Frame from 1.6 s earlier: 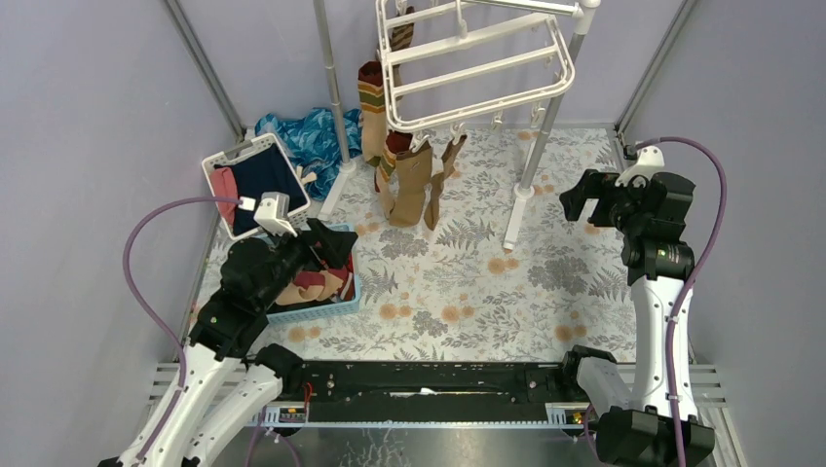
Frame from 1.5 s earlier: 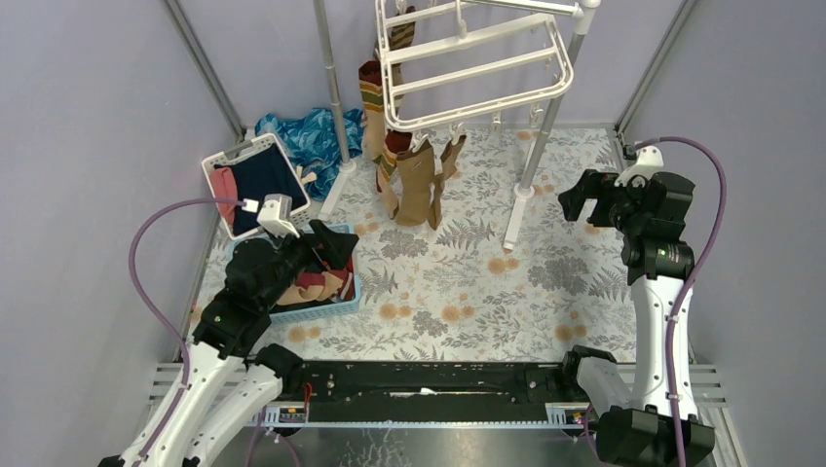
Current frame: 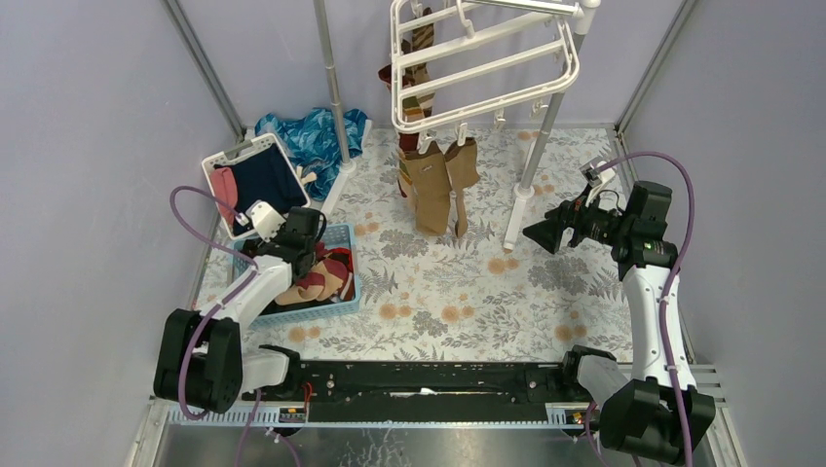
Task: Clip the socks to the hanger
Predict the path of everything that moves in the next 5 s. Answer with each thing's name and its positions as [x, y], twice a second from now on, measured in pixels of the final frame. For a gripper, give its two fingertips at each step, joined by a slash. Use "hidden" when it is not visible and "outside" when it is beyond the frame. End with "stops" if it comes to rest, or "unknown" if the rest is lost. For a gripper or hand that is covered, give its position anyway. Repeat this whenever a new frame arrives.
tan sock with red cuff and purple stripes: [306, 286] [311, 264] [316, 241] [336, 227] [407, 254] [454, 273] [477, 282] [482, 283] [486, 283] [488, 276] [490, 271]
robot's left gripper: [283, 252]/[292, 242] [274, 220]/[274, 220] [279, 201]/[279, 201] [334, 190]/[334, 190] [437, 257]/[437, 257] [483, 264]/[483, 264] [483, 254]/[483, 254] [481, 256]/[481, 256] [483, 256]/[483, 256] [485, 259]/[485, 259] [445, 247]/[455, 270]
robot's right gripper: [523, 230]/[544, 215] [523, 231]/[544, 215] [522, 233]/[542, 216] [520, 250]/[534, 226] [521, 280]/[527, 234] [513, 287]/[515, 239] [508, 286]/[508, 240] [506, 277]/[505, 234] [506, 260]/[505, 224] [505, 245]/[505, 242] [505, 240]/[505, 240]

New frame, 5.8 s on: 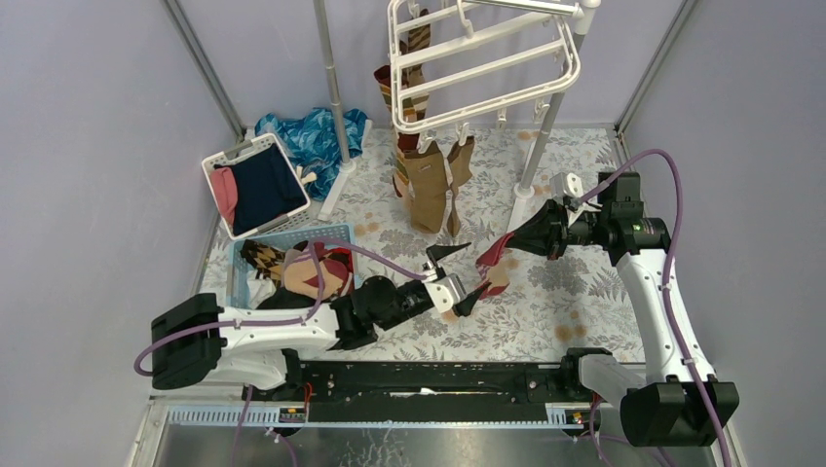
tan sock with red cuff and purple stripes: [492, 268] [488, 268] [484, 267] [483, 272] [481, 268] [476, 262] [472, 263] [468, 265] stops
robot's left gripper: [471, 246]/[491, 282] [483, 249]/[491, 261] [481, 245]/[485, 249] [481, 241]/[488, 250] [486, 246]/[486, 246] [475, 235]/[475, 235] [471, 234]/[471, 234] [467, 242]/[467, 242] [463, 240]/[463, 240] stops
robot's right gripper: [500, 242]/[500, 242] [500, 243]/[500, 243] [499, 243]/[499, 243] [499, 242]/[499, 242] [499, 248]/[499, 238] [505, 227]/[508, 184] [502, 211]/[510, 174] [503, 195]/[515, 153] [498, 165]/[518, 123] [481, 152]/[503, 111] [477, 149]/[501, 110]

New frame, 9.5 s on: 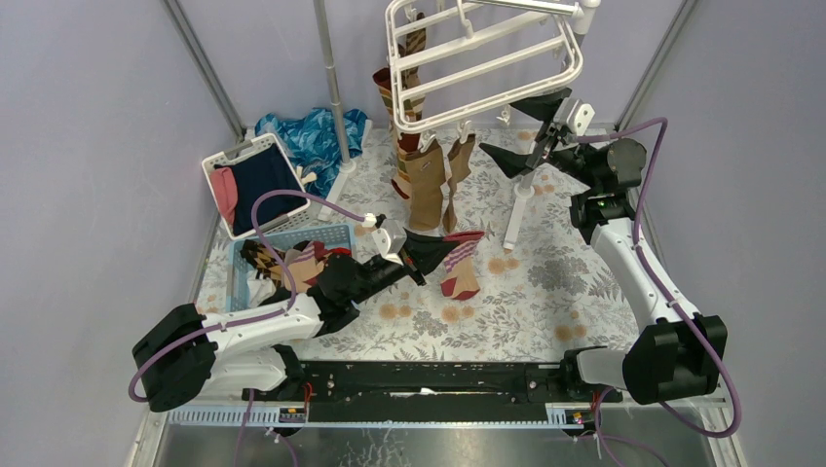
robot's right gripper: [480, 143]/[504, 99] [481, 140]/[505, 98] [479, 141]/[503, 100] [476, 144]/[498, 103] [475, 144]/[497, 104] [477, 143]/[497, 105] [478, 140]/[495, 108] [479, 137]/[496, 106] [475, 138]/[492, 107] stops

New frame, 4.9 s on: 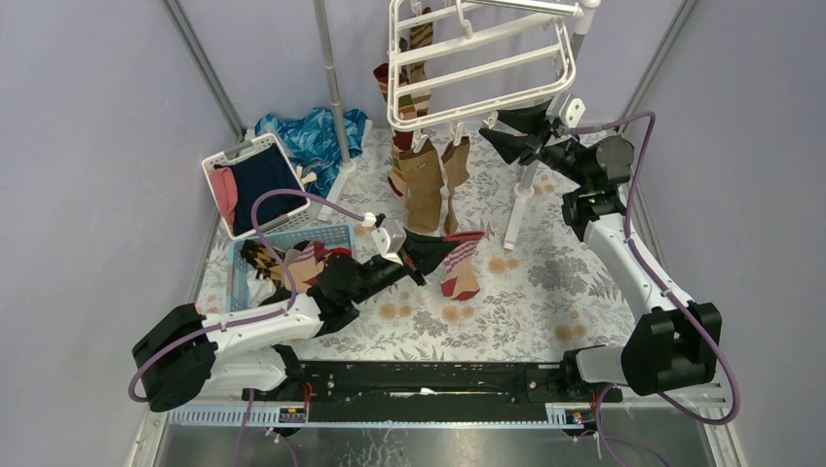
tan sock with red cuff and purple stripes: [460, 266] [460, 266] [460, 266] [463, 240] [467, 214] [472, 190] stops
robot's left gripper: [458, 239]/[458, 239] [458, 239]/[458, 239] [458, 239]/[458, 239] [458, 238]/[458, 238] [472, 193]/[472, 193] [474, 166]/[474, 166] [469, 157]/[469, 157] [472, 153]/[472, 153] stops

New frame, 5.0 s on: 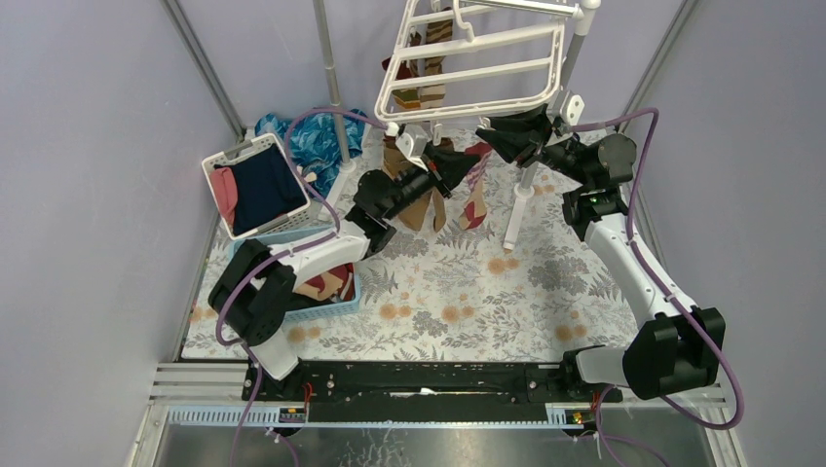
tan sock with red cuff and purple stripes: [475, 187] [479, 201] [479, 199] [480, 198] [474, 205] [450, 203] [463, 214] [476, 206] [478, 193] [478, 197] [474, 202]
robot's left gripper: [475, 151]/[475, 151] [478, 179]/[478, 179] [486, 175]/[486, 175] [484, 172]/[484, 172] [479, 179]/[479, 179] [453, 184]/[453, 184] [465, 191]/[465, 191] [470, 171]/[470, 171] [474, 158]/[474, 158] [473, 156]/[473, 156] [466, 154]/[466, 154]

